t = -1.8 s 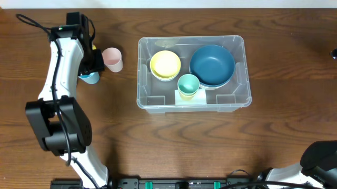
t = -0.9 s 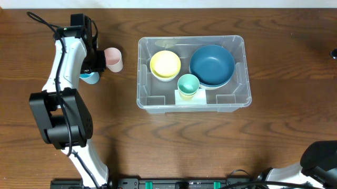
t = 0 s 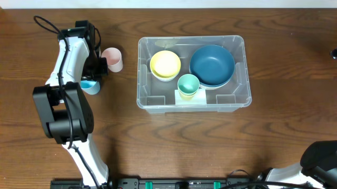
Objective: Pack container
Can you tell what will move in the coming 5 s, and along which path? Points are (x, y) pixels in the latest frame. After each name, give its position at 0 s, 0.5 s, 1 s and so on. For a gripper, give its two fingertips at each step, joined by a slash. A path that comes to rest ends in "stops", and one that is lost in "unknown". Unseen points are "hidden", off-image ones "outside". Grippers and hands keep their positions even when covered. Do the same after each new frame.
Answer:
light blue cup: (90, 84) hidden (161, 57) hidden hidden hidden hidden (189, 85) stops
robot's left gripper: (99, 79)/(100, 79) (125, 57)/(126, 57) (184, 70)/(185, 71) (197, 83)/(197, 84) (192, 82)/(193, 83) (189, 80)/(195, 84) (160, 56)/(173, 60) (105, 46)/(119, 44) (113, 57)/(126, 56) (116, 59)/(127, 58) (122, 61)/(123, 60)

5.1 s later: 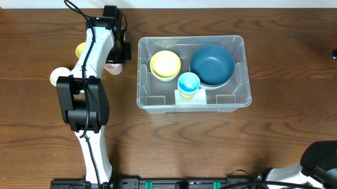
pink cup: (112, 63) (111, 61) (110, 55) hidden (161, 86) (165, 82) (160, 87) (157, 90) stops
robot's left gripper: (122, 61)/(123, 61) (120, 64)/(120, 64) (145, 56)/(145, 56) (167, 80)/(168, 80) (172, 84)/(173, 85) (176, 78)/(177, 78) (170, 84)/(170, 84) (169, 88)/(170, 88) (168, 87)/(171, 87) (166, 79)/(171, 79) (113, 38)/(125, 35)

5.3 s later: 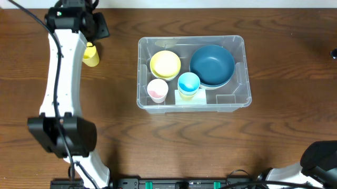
yellow cup: (87, 54) (87, 54) (88, 56) (94, 58) (105, 49) (125, 62) (145, 75) (157, 85) (158, 87) stops
robot's left gripper: (87, 33)/(102, 29) (90, 46)/(105, 44) (98, 56)/(105, 56) (103, 60)/(104, 60) (131, 49)/(132, 49) (164, 79)/(164, 80) (166, 86)/(167, 86) (169, 86)/(170, 86) (167, 85)/(172, 87) (157, 73)/(166, 75) (78, 49)/(94, 46)

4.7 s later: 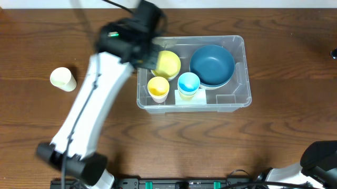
white cup: (63, 79) (63, 79) (64, 79) (67, 80) (76, 81) hidden hidden (158, 83) (158, 86) stops
robot's left gripper: (133, 52)/(149, 54) (64, 60)/(77, 55) (71, 76)/(81, 71) (78, 75)/(78, 75) (91, 64)/(92, 64) (148, 58)/(148, 58) (167, 79)/(168, 79) (168, 80)/(168, 80) (164, 79)/(170, 82) (155, 77)/(171, 84) (107, 66)/(143, 79)

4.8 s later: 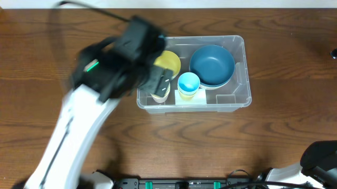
robot's left gripper: (135, 65)/(164, 77) (55, 91)/(99, 103) (26, 75)/(74, 77) (74, 90)/(109, 94) (83, 100)/(113, 103) (92, 106)/(119, 107) stops
robot's right gripper: (335, 52)/outside (335, 52)/outside (335, 52)/outside (335, 52)/outside (335, 52)/outside (335, 52)/outside (335, 52)/outside (335, 52)/outside (304, 44)/(328, 63) (226, 28)/(257, 32) (275, 4)/(313, 9)

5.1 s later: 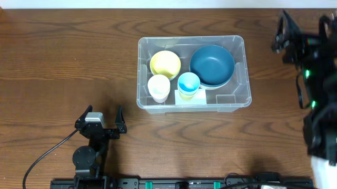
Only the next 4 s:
robot's right gripper: (280, 15)/(318, 19) (260, 81)/(296, 78) (249, 97)/(280, 93) (244, 102)/(273, 99) (240, 106)/(268, 103) stops

